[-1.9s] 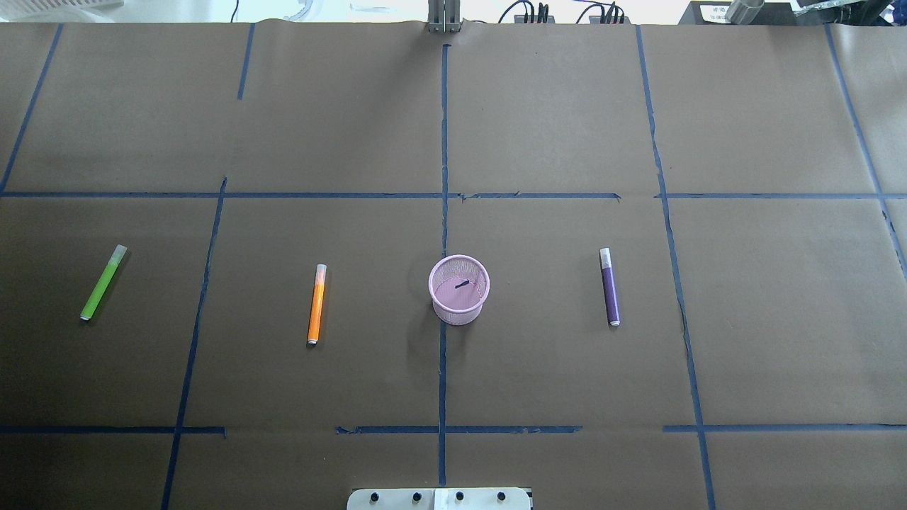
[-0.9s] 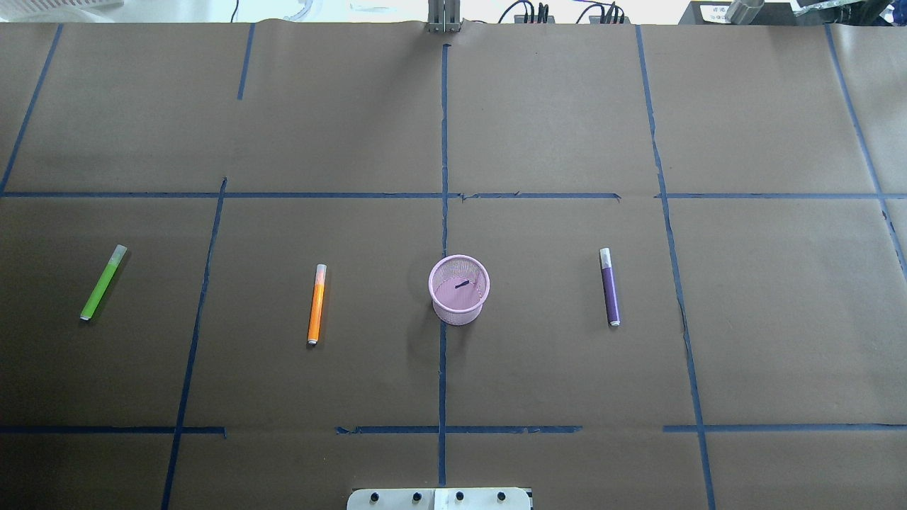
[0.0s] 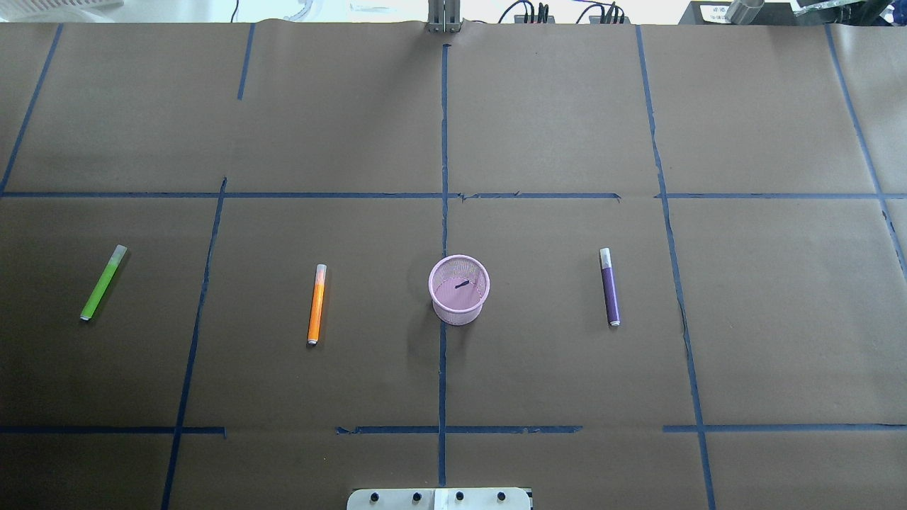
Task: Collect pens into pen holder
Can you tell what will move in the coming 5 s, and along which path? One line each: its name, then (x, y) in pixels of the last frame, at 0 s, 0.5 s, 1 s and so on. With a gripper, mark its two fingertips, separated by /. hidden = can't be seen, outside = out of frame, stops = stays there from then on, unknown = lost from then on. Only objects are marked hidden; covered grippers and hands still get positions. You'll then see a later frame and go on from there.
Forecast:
robot's left gripper: outside outside/(1, 213) (3, 205)/(56, 215) (18, 206)/(69, 218) (23, 210)/(74, 222) (45, 225)/(92, 238) (72, 233)/(114, 251) (88, 235)/(128, 255) (90, 241)/(130, 262) (92, 244)/(130, 265) (101, 252)/(128, 267)

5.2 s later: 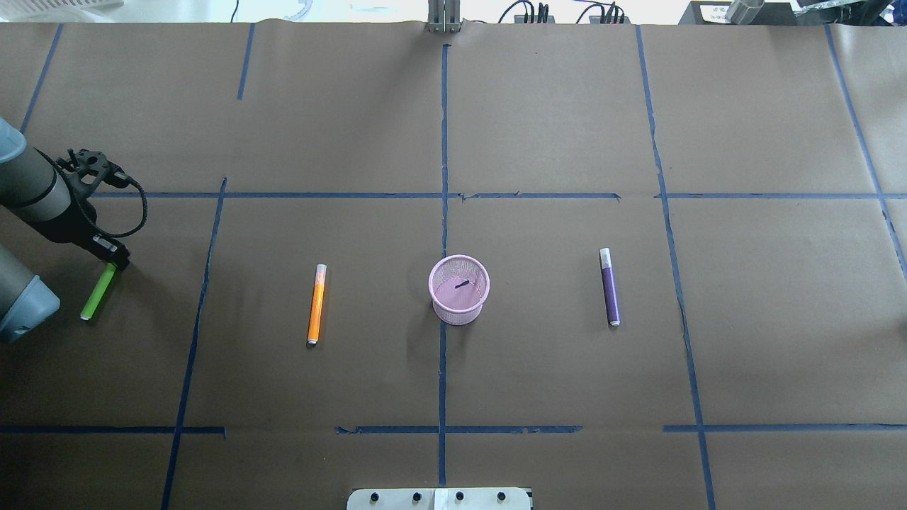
green pen: (103, 283) (102, 282) (113, 254) (155, 193) (240, 147) (316, 150) (405, 177) (456, 198) (457, 232) (456, 254) (457, 272)
robot's left gripper: (105, 255)/(126, 266) (115, 258)/(123, 262) (122, 238)/(129, 242) (169, 160)/(177, 165) (248, 115)/(257, 119) (324, 124)/(334, 127) (411, 151)/(421, 155) (461, 170)/(471, 173) (463, 206)/(472, 211) (458, 245)/(467, 249) (461, 249)/(473, 255)

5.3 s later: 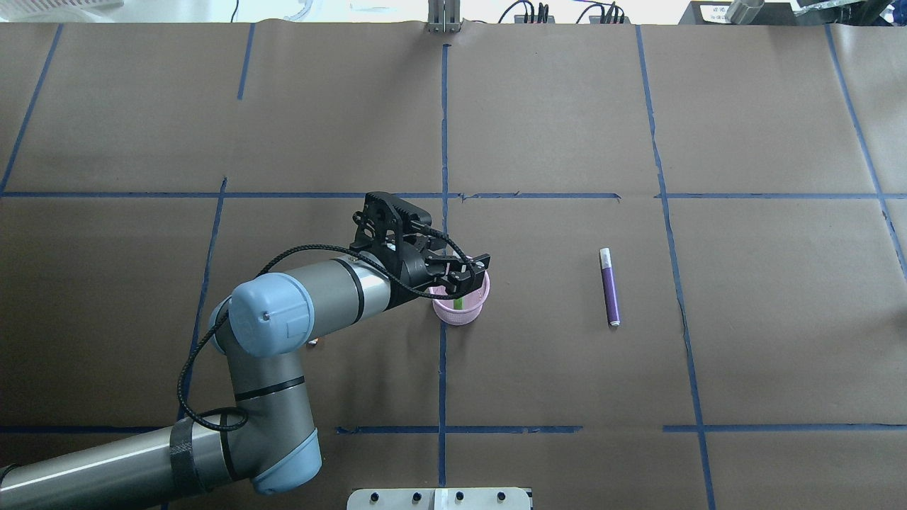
yellow pen: hidden hidden hidden hidden hidden hidden hidden hidden (901, 188) (857, 174) (780, 162)
robot's left gripper: (451, 241)/(485, 259) (417, 204)/(467, 225) (353, 177)/(405, 192) (304, 156)/(356, 164) (285, 155)/(338, 160) (267, 184)/(320, 188) (276, 246)/(328, 252) (282, 273)/(332, 282) (283, 281)/(332, 289) (288, 280)/(337, 287) (292, 279)/(341, 286)
robot's right gripper: outside outside outside outside outside outside outside outside (892, 178)/(901, 177) (846, 163)/(855, 162) (771, 154)/(780, 154)

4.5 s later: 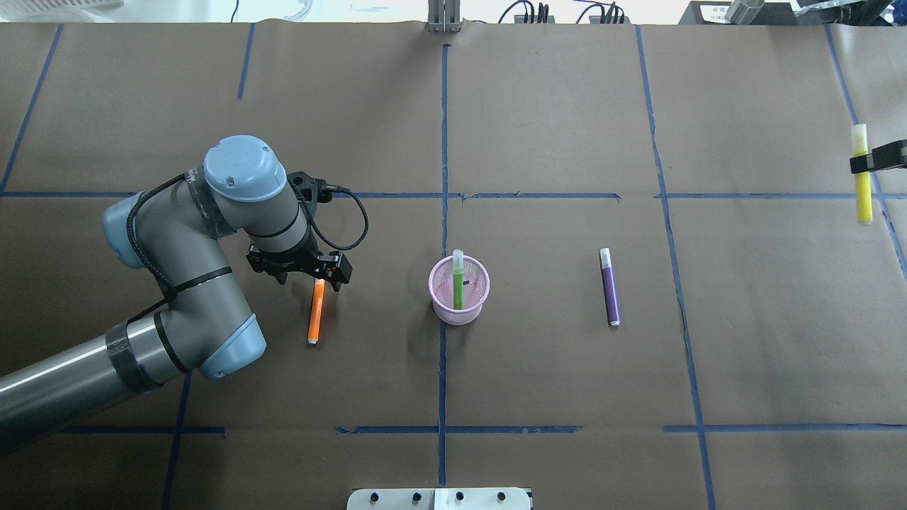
yellow pen: (862, 174) (787, 163) (645, 144) (532, 164) (475, 214) (465, 241) (460, 259) (456, 272) (452, 283) stops
robot's left gripper: (288, 280)/(337, 287) (292, 280)/(341, 286) (294, 278)/(343, 285) (296, 277)/(345, 285) (296, 277)/(345, 285) (296, 278)/(345, 285) (296, 278)/(345, 285) (296, 278)/(345, 285) (296, 278)/(344, 285) (298, 279)/(343, 286) (307, 282)/(335, 286)
robot's right gripper: (850, 164)/(859, 163) (778, 153)/(787, 154) (639, 138)/(648, 137) (522, 154)/(533, 152) (467, 208)/(478, 206) (459, 238)/(469, 237) (453, 253)/(463, 251) (441, 257)/(477, 252) (434, 245)/(493, 237) (480, 213)/(540, 206) (553, 192)/(611, 184)

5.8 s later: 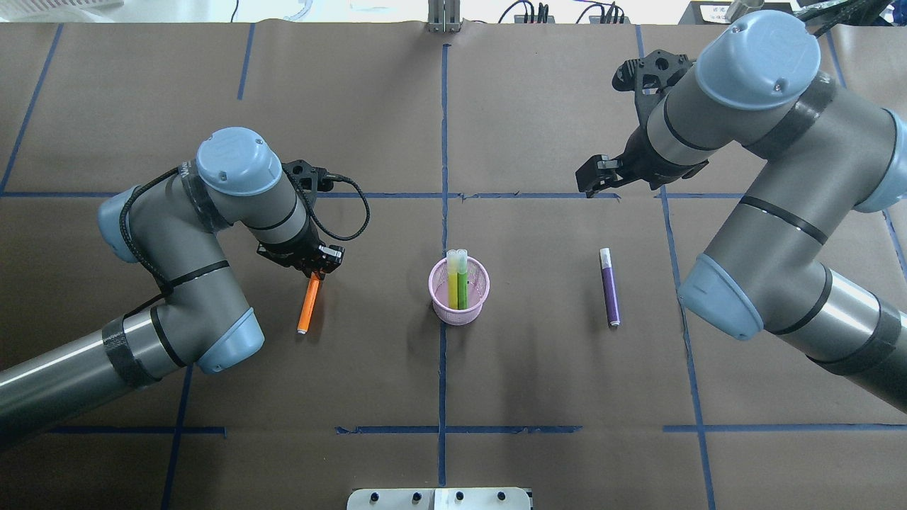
orange pen: (310, 295) (336, 248) (361, 201) (391, 164) (429, 161) (438, 172) (439, 196) (441, 230) (444, 258) (444, 274) (449, 285)
robot's left gripper: (313, 274)/(322, 275) (316, 238)/(325, 240) (349, 172)/(360, 173) (383, 130)/(393, 129) (424, 136)/(434, 134) (430, 142)/(441, 140) (427, 167)/(437, 166) (432, 213)/(442, 213) (434, 235)/(443, 235) (435, 250)/(445, 251) (427, 252)/(458, 254)
robot's right gripper: (590, 193)/(648, 186) (599, 218)/(655, 212) (597, 247)/(649, 242) (586, 263)/(638, 259) (586, 268)/(636, 263) (577, 264)/(626, 261) stops

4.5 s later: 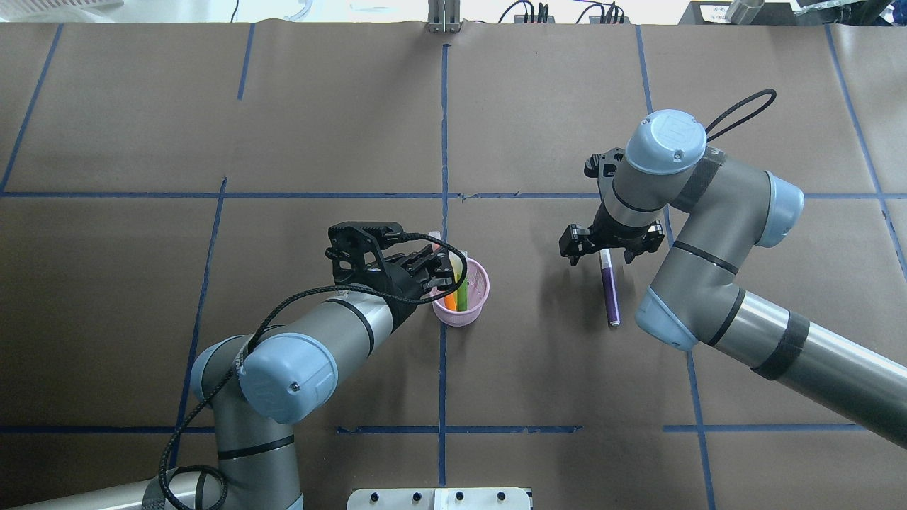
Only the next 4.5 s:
purple pen: (609, 288) (609, 288) (609, 288) (609, 288) (603, 288) (599, 285) (594, 270) (588, 243) (575, 217) (544, 208)
robot's left gripper: (435, 250)/(445, 250) (428, 252)/(457, 254) (416, 249)/(469, 252) (401, 222)/(455, 225) (331, 157)/(385, 152) (218, 115)/(271, 110) (86, 109)/(141, 115) outside outside outside
robot's right gripper: (574, 262)/(624, 259) (574, 262)/(624, 259) (574, 262)/(624, 261) (576, 263)/(622, 263) (590, 267)/(607, 266) (592, 266)/(601, 266) (587, 252)/(596, 251) (582, 220)/(591, 220) (569, 193)/(579, 193) (534, 181)/(544, 180)

